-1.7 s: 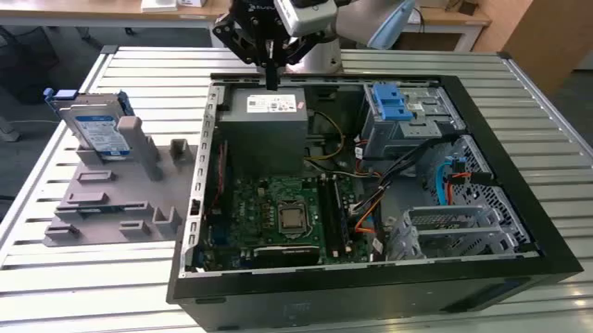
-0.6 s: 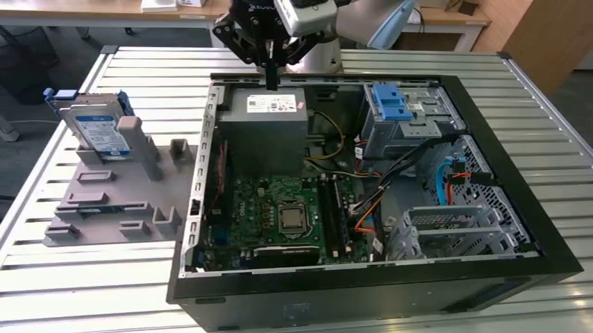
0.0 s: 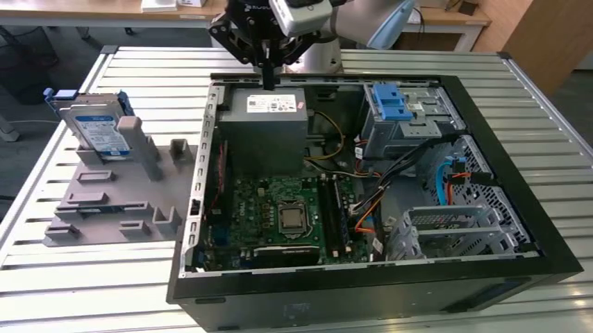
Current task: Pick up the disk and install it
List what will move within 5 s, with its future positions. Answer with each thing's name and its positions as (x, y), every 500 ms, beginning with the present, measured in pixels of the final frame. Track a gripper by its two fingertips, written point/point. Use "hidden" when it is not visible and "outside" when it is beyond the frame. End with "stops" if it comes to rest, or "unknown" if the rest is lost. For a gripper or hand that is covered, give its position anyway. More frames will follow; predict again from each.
gripper: (271, 88)/(271, 88) (267, 88)/(267, 88) (265, 89)/(265, 89) (265, 89)/(264, 89) (264, 89)/(263, 89) (263, 89)/(263, 89) (263, 89)/(262, 89) (261, 89)/(260, 89) stops

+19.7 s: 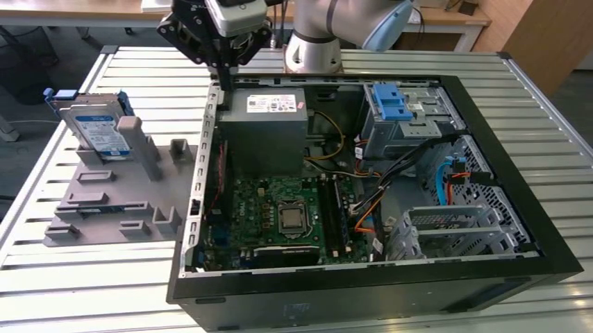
gripper: (230, 89)/(230, 89) (229, 89)/(229, 89) (228, 89)/(228, 89) (225, 89)/(225, 89) (223, 89)/(222, 89) (221, 89)/(220, 89) (219, 89)/(219, 89) (217, 89)/(217, 89) (216, 89)/(215, 89) stops

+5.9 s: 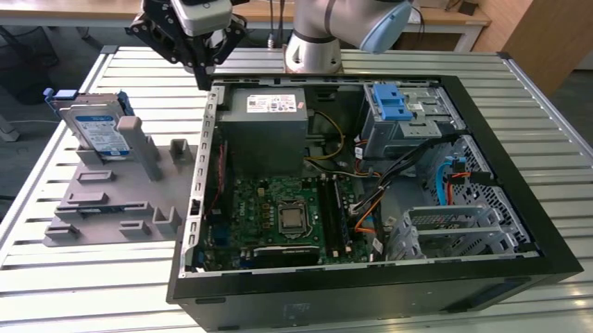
gripper: (209, 89)/(208, 89) (207, 89)/(206, 89) (205, 89)/(204, 89) (203, 89)/(202, 89) (201, 89)/(200, 89) (199, 89)/(198, 89) (197, 89)/(196, 89) (195, 89)/(194, 89) (193, 89)/(192, 89) stops

